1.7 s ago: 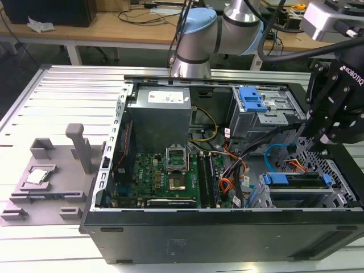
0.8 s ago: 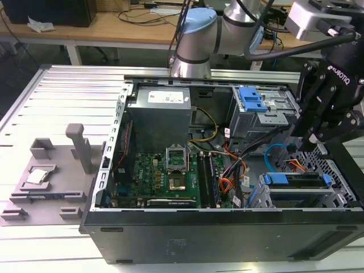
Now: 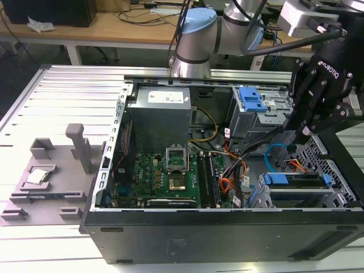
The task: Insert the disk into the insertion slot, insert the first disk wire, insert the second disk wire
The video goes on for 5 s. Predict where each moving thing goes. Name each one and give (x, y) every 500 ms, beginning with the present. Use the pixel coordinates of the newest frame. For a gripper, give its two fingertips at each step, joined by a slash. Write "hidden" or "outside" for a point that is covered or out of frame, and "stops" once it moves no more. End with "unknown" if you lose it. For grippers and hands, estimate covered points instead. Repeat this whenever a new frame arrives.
gripper: (289, 128)/(296, 140) (288, 130)/(296, 142) (285, 132)/(294, 144) (282, 137)/(291, 148) (282, 141)/(291, 153) (282, 143)/(291, 154) (283, 146)/(289, 152) (285, 148)/(287, 151) (287, 151)/(289, 154) (290, 159)/(292, 162) (288, 161)/(290, 164)

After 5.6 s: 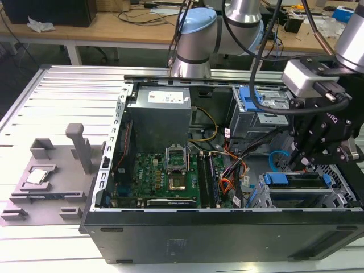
gripper: (291, 163)/(293, 166) (293, 168)/(295, 171) (295, 170)/(297, 173) stops

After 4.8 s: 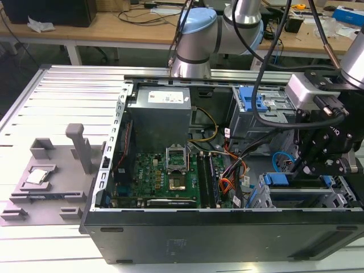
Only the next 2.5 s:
gripper: (295, 171)/(296, 174) (296, 172)/(297, 175) (296, 172)/(297, 176) (296, 173)/(297, 176) (297, 167)/(301, 174) (305, 160)/(305, 161)

